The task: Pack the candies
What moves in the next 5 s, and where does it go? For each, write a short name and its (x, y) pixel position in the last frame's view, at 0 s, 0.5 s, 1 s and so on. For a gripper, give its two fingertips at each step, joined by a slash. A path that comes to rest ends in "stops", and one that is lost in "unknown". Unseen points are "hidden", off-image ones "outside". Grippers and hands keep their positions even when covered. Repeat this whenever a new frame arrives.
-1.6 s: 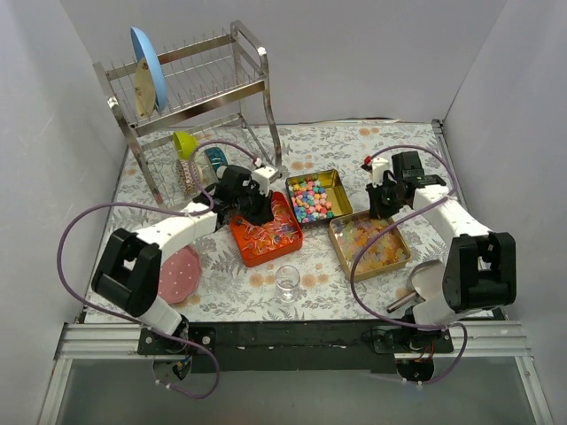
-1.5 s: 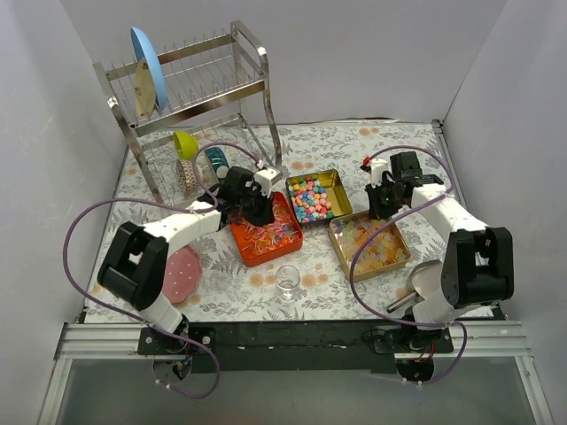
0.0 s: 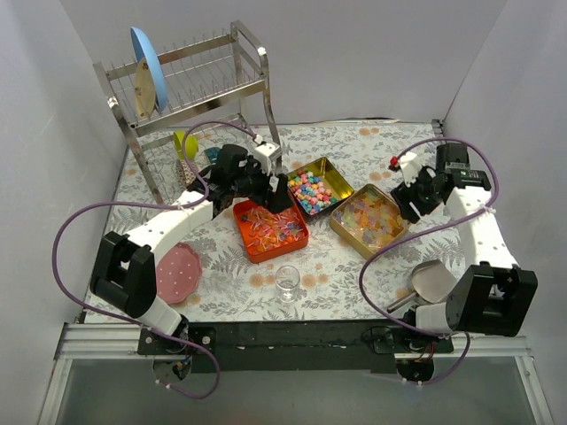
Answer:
metal scoop: (431, 285) (431, 285) (431, 285) (427, 280) (408, 251) (389, 222) (361, 201) (334, 200) (309, 199) (304, 205) (301, 207)
robot's left gripper: (273, 190)/(294, 204) (267, 200)/(287, 213) (260, 200)/(281, 212) (258, 198)/(279, 210) (257, 198)/(279, 209) (261, 195)/(282, 206) (278, 186)/(292, 190) (289, 189)/(299, 191) (295, 192)/(297, 192) (285, 199)/(285, 199) (282, 201)/(282, 201)
robot's right gripper: (402, 216)/(418, 201) (401, 248)/(423, 239) (399, 274)/(416, 270) (406, 280)/(418, 277) (415, 276)/(415, 276) (415, 239)/(415, 239) (354, 227)/(354, 227) (334, 224)/(334, 224) (324, 220)/(324, 220) (332, 201)/(343, 167) (332, 205)/(337, 185)

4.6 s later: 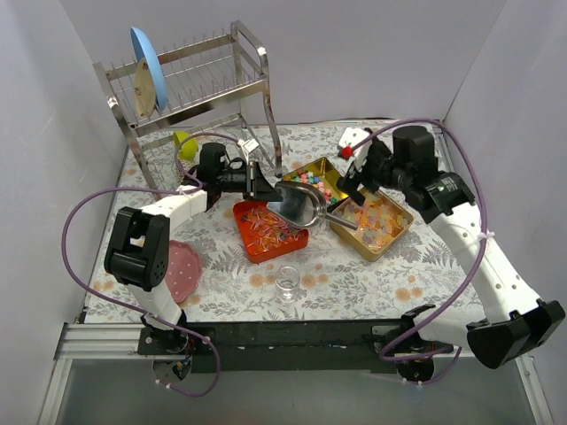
metal scoop: (303, 206) (301, 207) (299, 208) (299, 207) (298, 206) (297, 204) (299, 203) (299, 199) (299, 199) (291, 197) (283, 205)
robot's left gripper: (283, 198)/(283, 198) (281, 202)/(281, 201) (279, 203)/(279, 203) (280, 202)/(280, 201) (277, 199)/(278, 199) (277, 200)/(277, 199) (254, 202)/(262, 190) (244, 214)/(245, 214) (237, 233)/(238, 233) (242, 239)/(242, 239) (245, 242)/(245, 241)
robot's right gripper: (337, 187)/(353, 155) (332, 212)/(337, 191) (335, 224)/(336, 203) (327, 226)/(327, 212) (325, 220)/(326, 208) (324, 216)/(326, 208) (332, 190)/(332, 183) (321, 181)/(319, 175) (308, 188)/(304, 182) (302, 188)/(298, 183) (311, 198)/(308, 193)

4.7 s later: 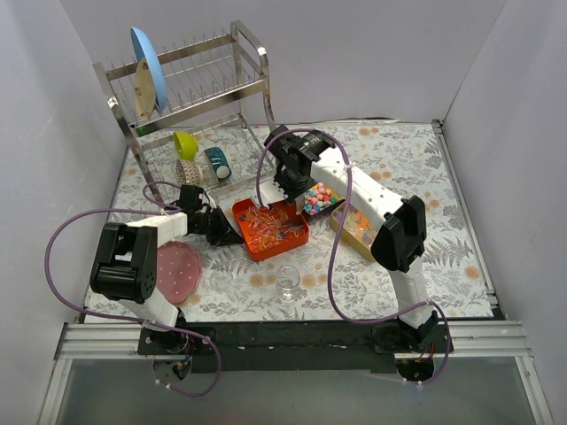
metal scoop: (289, 196) (280, 209) (273, 222) (274, 217) (273, 213) (275, 217) (278, 219) (276, 215) (275, 212) stops
robot's left gripper: (243, 241)/(244, 240) (246, 242)/(247, 242) (246, 242)/(247, 242) (244, 227)/(249, 221) (250, 213)/(251, 210) (251, 218)/(251, 218) (251, 220)/(251, 220) (250, 218)/(250, 217) (249, 216)/(249, 215) stops
robot's right gripper: (302, 190)/(298, 185) (312, 201)/(309, 196) (302, 207)/(299, 202) (314, 196)/(312, 190) (303, 200)/(301, 194) (307, 210)/(307, 197) (313, 210)/(313, 189) (312, 218)/(311, 195) (308, 212)/(308, 198) (305, 215)/(304, 201) (305, 214)/(304, 204)

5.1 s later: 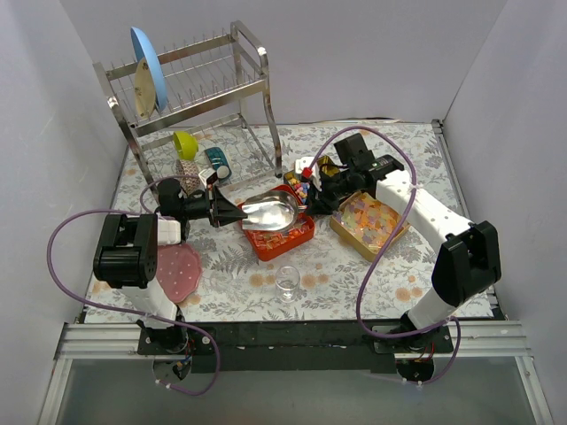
metal scoop: (274, 211) (272, 203) (293, 208) (296, 213) (283, 216) (271, 217) (267, 217) stops
red tray of lollipops: (276, 223) (276, 223) (276, 223) (276, 223) (274, 222) (271, 220) stops
small bunch of orange lollipops: (260, 224) (260, 224) (260, 224) (260, 224) (258, 223) (250, 219) stops
robot's left gripper: (247, 215)/(247, 214) (243, 216)/(242, 205) (234, 226)/(236, 219) (236, 235)/(237, 234) (245, 243)/(245, 243) (249, 240)/(249, 240) (248, 240)/(249, 240) (245, 241)/(246, 240) (245, 240)/(245, 239) (244, 241)/(245, 240) (240, 236)/(240, 235)
robot's right gripper: (304, 213)/(304, 206) (301, 202)/(301, 196) (313, 188)/(312, 182) (313, 204)/(311, 197) (311, 209)/(309, 203) (298, 213)/(297, 208) (296, 216)/(296, 210) (292, 217)/(292, 212) (288, 221)/(288, 215) (288, 223)/(288, 218) (291, 219)/(292, 214)

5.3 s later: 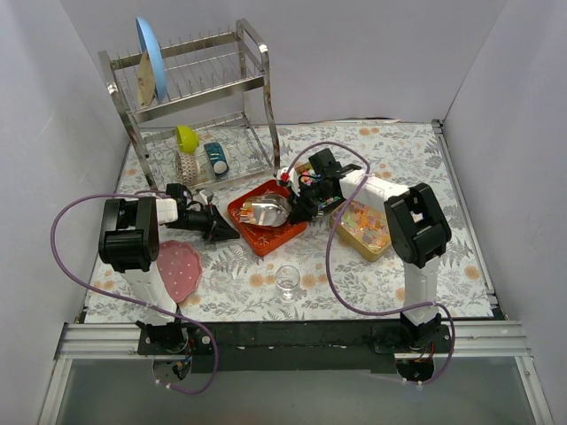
metal scoop: (268, 211) (281, 202) (295, 198) (314, 223) (316, 236) (313, 247) (313, 252) (312, 254) (311, 249) (303, 228) (294, 209)
small bunch of orange lollipops: (248, 213) (261, 203) (276, 200) (298, 231) (302, 248) (301, 261) (301, 268) (292, 276) (286, 283) stops
robot's left gripper: (239, 235)/(239, 235) (238, 245)/(242, 238) (236, 243)/(240, 237) (235, 233)/(236, 232) (235, 230)/(235, 229) (234, 229)/(235, 228) (235, 229)/(236, 228) (235, 229)/(236, 228) (236, 228)/(237, 227) (260, 208)/(262, 206) (272, 205)/(273, 202)
robot's right gripper: (290, 221)/(291, 216) (297, 209)/(298, 204) (319, 208)/(319, 201) (344, 228)/(343, 221) (345, 239)/(344, 232) (342, 246)/(340, 239) (343, 248)/(341, 240) (342, 247)/(339, 239) (343, 244)/(340, 237) (333, 221)/(334, 213) (325, 215)/(325, 208)

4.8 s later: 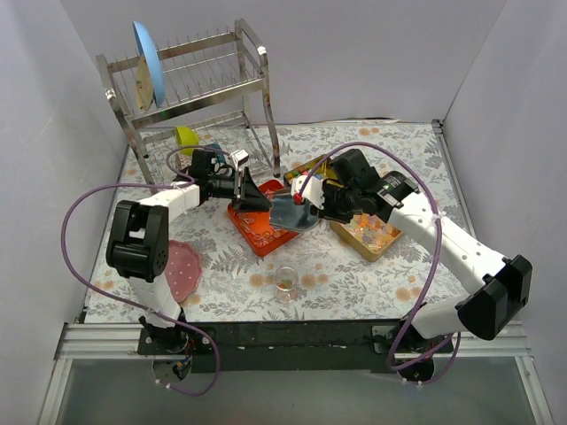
metal scoop: (297, 211) (290, 205) (291, 207) (291, 207) (290, 206) (290, 205) (291, 205) (331, 202) (379, 204) (404, 205) (408, 208)
robot's left gripper: (270, 209)/(272, 205) (275, 205)/(276, 202) (274, 210)/(274, 210) (274, 210)/(274, 210) (273, 208)/(273, 208) (273, 209)/(273, 209) (273, 209)/(273, 208) (271, 210)/(273, 202) (272, 213)/(274, 206) (271, 218)/(273, 212) (270, 221)/(273, 215)
robot's right gripper: (324, 217)/(325, 210) (317, 211)/(318, 204) (324, 207)/(329, 190) (324, 203)/(326, 185) (323, 212)/(324, 198) (320, 212)/(321, 199) (320, 209)/(320, 204) (360, 191)/(361, 185) (406, 199)/(405, 193) (427, 195)/(425, 189) (430, 201)/(428, 195)

